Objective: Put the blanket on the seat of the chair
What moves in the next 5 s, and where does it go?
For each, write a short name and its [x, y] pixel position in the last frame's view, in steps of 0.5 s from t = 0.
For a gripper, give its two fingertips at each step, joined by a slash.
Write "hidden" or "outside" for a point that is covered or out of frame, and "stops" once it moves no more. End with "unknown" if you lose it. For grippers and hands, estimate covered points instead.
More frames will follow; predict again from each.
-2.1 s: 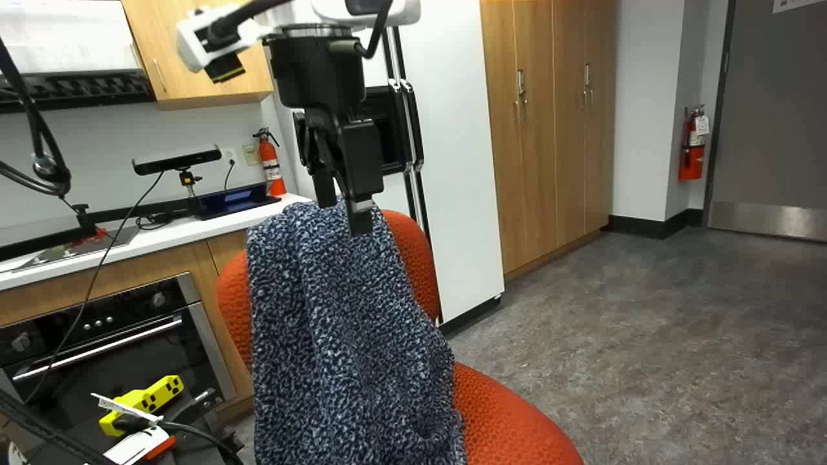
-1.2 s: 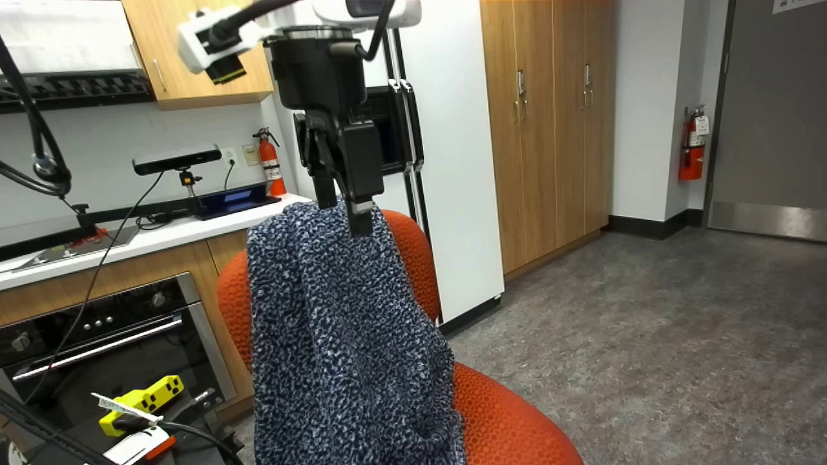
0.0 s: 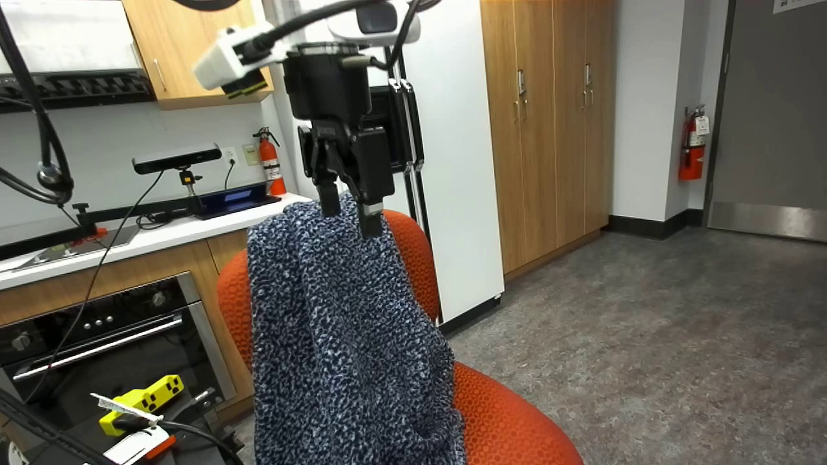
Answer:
gripper: [372, 235]/[335, 217] [371, 260]/[333, 250] [348, 260]/[305, 256] [307, 259]/[257, 254] [292, 256]/[239, 254] [291, 257]/[238, 254] [297, 231]/[249, 231] [278, 218]/[234, 222] [269, 213]/[229, 224] [265, 206]/[232, 223] [298, 202]/[271, 225]

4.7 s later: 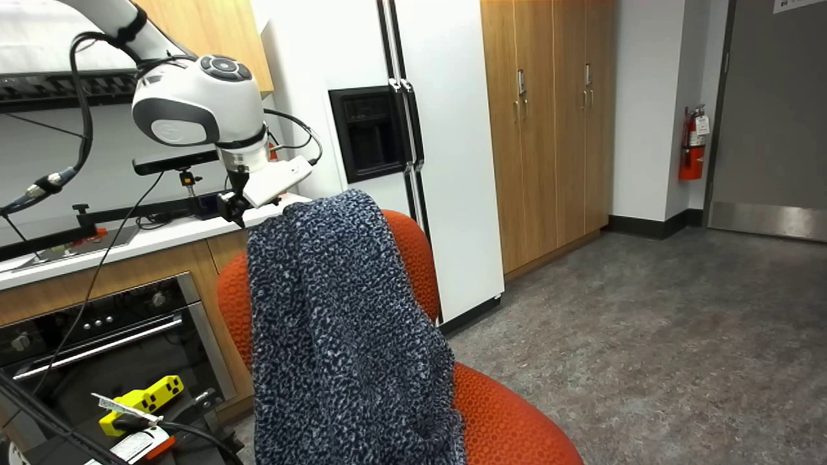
blue speckled blanket: [348, 347] [348, 347] [352, 345] [356, 343] [360, 340] [370, 338] [380, 336] [388, 348] [392, 372] [381, 412] [368, 401]
orange swivel chair: [377, 358] [378, 358] [381, 356] [385, 355] [389, 354] [394, 353] [400, 353] [408, 353] [416, 353] [427, 354] [433, 354]
gripper: [273, 206]/[243, 226] [305, 202]/[279, 225] [307, 208]/[293, 220] [308, 205]/[306, 207] [320, 188]/[318, 190] [340, 154]/[338, 156] [378, 165]/[377, 168] [400, 260]/[398, 262] [366, 369]/[362, 371] [309, 421]/[305, 422] [322, 319]/[319, 320]

